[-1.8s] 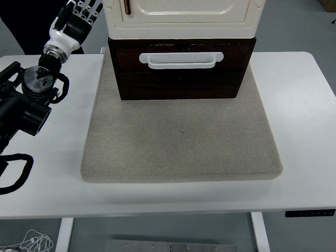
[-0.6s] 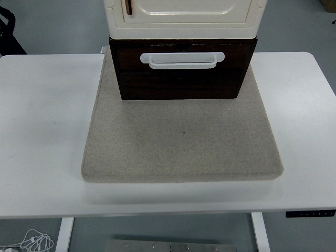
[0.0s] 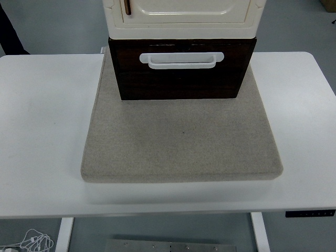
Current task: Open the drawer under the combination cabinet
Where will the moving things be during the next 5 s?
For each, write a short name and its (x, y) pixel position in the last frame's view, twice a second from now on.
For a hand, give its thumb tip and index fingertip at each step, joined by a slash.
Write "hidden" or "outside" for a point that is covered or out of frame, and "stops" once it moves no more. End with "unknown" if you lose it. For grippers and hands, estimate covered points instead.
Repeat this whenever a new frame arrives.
black and white robot hand: outside outside outside (192, 72)/(230, 17) (161, 84)/(192, 40) (154, 89)/(179, 52) (160, 88)/(183, 54) (165, 92)/(186, 58) (169, 94)/(190, 61) (172, 95)/(193, 63) (172, 96)/(194, 64)

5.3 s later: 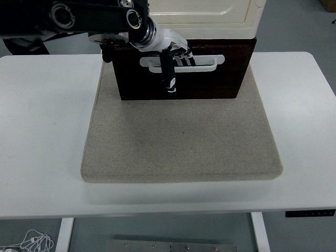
dark wooden drawer with white handle: (182, 60) (183, 64) (183, 67) stops
black and white robot hand: (173, 98)/(195, 66) (174, 104)/(198, 74) (174, 107)/(200, 79) (172, 109)/(201, 82) (171, 111)/(202, 85) (170, 113)/(202, 88) (171, 116)/(203, 91) (184, 105)/(218, 78) (224, 29)/(252, 0) outside outside

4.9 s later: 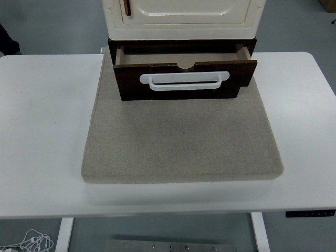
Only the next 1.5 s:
black and white robot hand: outside outside (37, 4)/(48, 0) (65, 6)/(75, 0)

